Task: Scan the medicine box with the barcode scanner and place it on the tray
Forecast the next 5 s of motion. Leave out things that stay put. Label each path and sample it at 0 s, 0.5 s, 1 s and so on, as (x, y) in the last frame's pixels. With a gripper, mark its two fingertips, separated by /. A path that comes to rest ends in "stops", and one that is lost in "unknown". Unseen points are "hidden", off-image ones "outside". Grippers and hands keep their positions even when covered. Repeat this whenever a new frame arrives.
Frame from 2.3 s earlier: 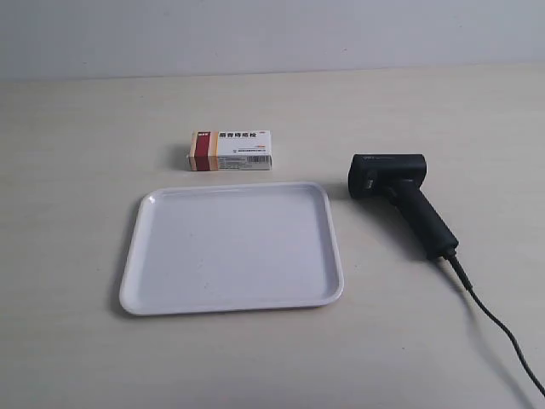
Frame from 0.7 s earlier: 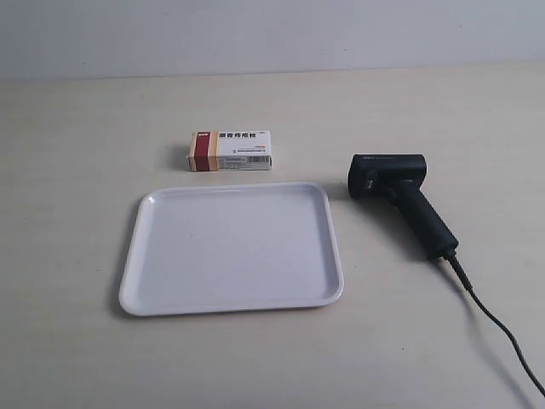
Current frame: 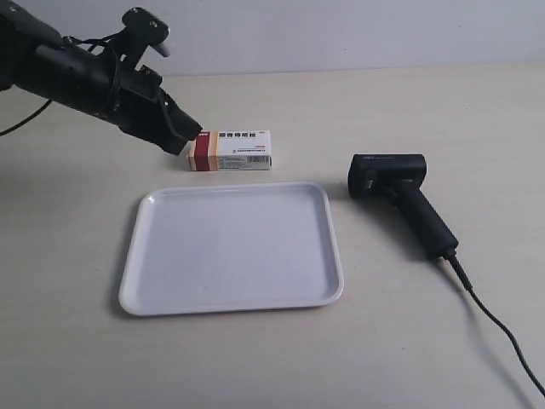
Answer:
white and red medicine box: (230, 151) (230, 151) (237, 153) (233, 129) (223, 190) (219, 215) (211, 220) (207, 224) (210, 225) stops
black barcode scanner: (404, 200) (404, 200) (404, 200) (404, 200) (404, 200) (410, 196) (428, 204) (430, 211) (420, 212) stops
robot's left gripper: (197, 130)/(200, 133) (215, 117)/(239, 153) (236, 145)/(249, 174) (237, 121)/(241, 150) (223, 198)/(222, 246) (222, 193)/(223, 240) (211, 195)/(211, 239) (218, 204)/(218, 247) (212, 215)/(225, 245) (211, 209)/(231, 261) (170, 132)/(177, 140)
robot's right gripper: outside outside outside outside (377, 197)/(443, 187) (385, 201)/(423, 187) (410, 213)/(450, 191) (404, 213)/(444, 191) (394, 214)/(435, 199) (392, 217)/(436, 206) (483, 21)/(504, 19)

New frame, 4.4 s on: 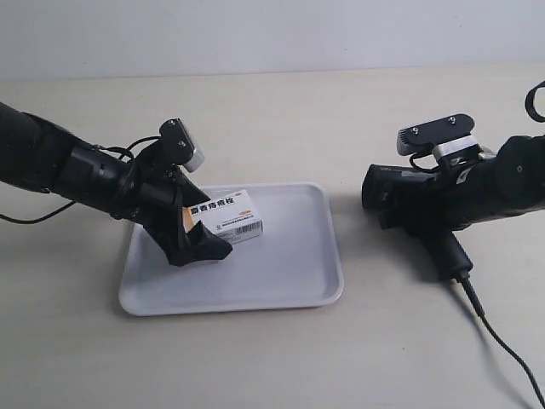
robot's left gripper: (210, 209)/(230, 253) (184, 131)/(207, 171) (10, 174)/(11, 175) outside outside outside outside outside outside outside outside
robot's right gripper: (393, 217)/(435, 206) (419, 93)/(478, 83) outside outside stops

